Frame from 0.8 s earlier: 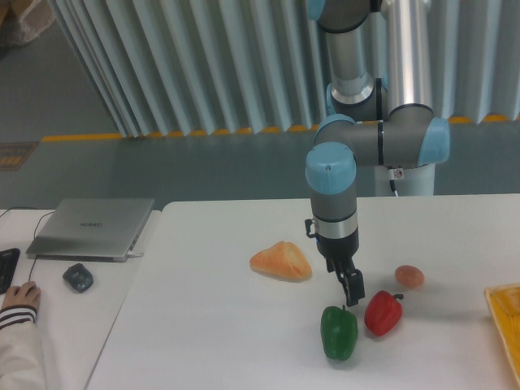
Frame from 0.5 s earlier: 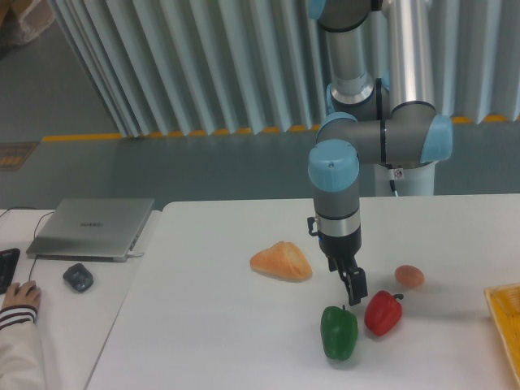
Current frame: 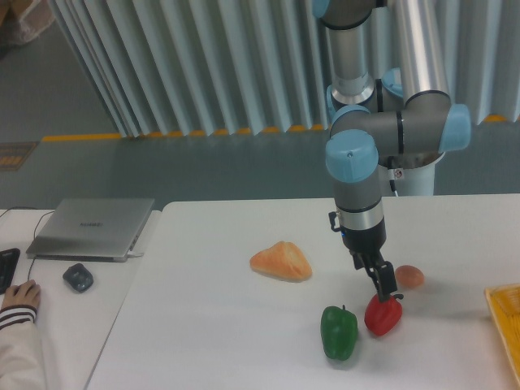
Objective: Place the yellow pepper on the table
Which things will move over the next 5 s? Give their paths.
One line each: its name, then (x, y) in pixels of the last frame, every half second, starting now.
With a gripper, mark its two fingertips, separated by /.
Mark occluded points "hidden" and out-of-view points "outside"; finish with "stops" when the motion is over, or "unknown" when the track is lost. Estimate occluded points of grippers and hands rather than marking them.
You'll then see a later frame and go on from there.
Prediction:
gripper: (388, 299)/(366, 269) (436, 301)/(414, 269) (493, 304)/(469, 270) outside outside outside outside outside outside outside outside

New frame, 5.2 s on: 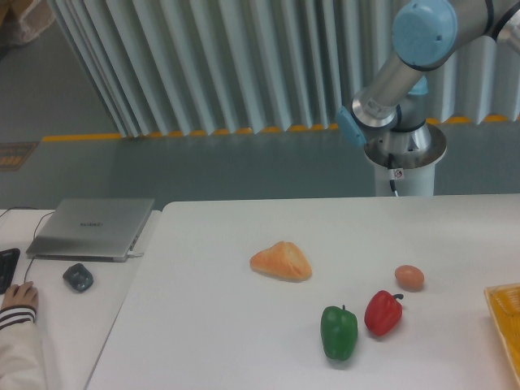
yellow bell pepper: hidden hidden hidden hidden (472, 253) (455, 297) (445, 314) (423, 322) (427, 319) (429, 317) (430, 317)
gripper: outside outside outside outside (476, 261)/(462, 249) (465, 301)/(449, 292) (458, 320)/(441, 311) (435, 330)/(420, 319) (447, 331)/(409, 305) (454, 322)/(414, 295) outside/(490, 246)

